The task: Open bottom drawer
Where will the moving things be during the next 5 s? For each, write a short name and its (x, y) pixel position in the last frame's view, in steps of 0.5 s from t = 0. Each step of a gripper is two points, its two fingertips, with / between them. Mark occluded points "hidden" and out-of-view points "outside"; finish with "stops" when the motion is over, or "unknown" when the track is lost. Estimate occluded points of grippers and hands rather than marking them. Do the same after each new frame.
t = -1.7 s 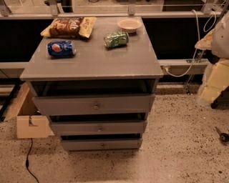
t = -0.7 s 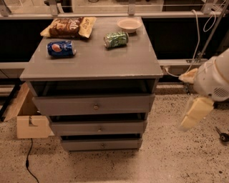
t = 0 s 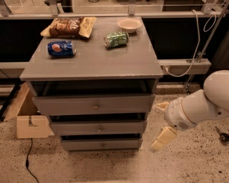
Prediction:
robot gripper: (156, 105)/(152, 150) (156, 107)/(152, 152) (152, 115)/(150, 158) (147, 126)/(146, 165) (141, 137)/(142, 173) (136, 139)/(137, 174) (131, 141)/(133, 175) (128, 142)/(130, 175) (127, 141)/(128, 171) (126, 140)/(126, 168) (125, 138)/(125, 165)

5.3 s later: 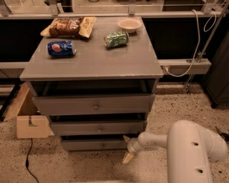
gray drawer with round knob: (102, 142) (102, 142) (102, 142) (101, 142) (101, 144) (101, 147) stops
robot gripper: (124, 136)/(123, 163) (123, 134)/(122, 161) (122, 134)/(121, 159) (122, 135)/(120, 155) (121, 139)/(120, 149) (121, 144)/(121, 153) (121, 144)/(121, 154) (121, 143)/(121, 159) (124, 140)/(124, 168) (126, 145)/(125, 171) (127, 148)/(125, 169)

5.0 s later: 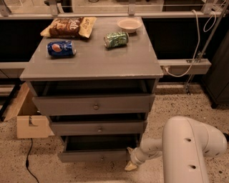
gray drawer with round knob: (101, 148) (101, 149) (101, 150) (101, 151) (101, 151) (101, 151) (101, 151) (101, 151) (101, 152) (101, 154) (101, 156)
robot gripper: (127, 148)/(125, 169) (127, 150)/(126, 164) (127, 152)/(127, 163) (127, 153)/(126, 164) (127, 153)/(126, 168) (126, 151)/(126, 173) (126, 148)/(127, 178) (126, 150)/(126, 175) (126, 153)/(125, 172) (126, 157)/(126, 173) (127, 162)/(126, 175)

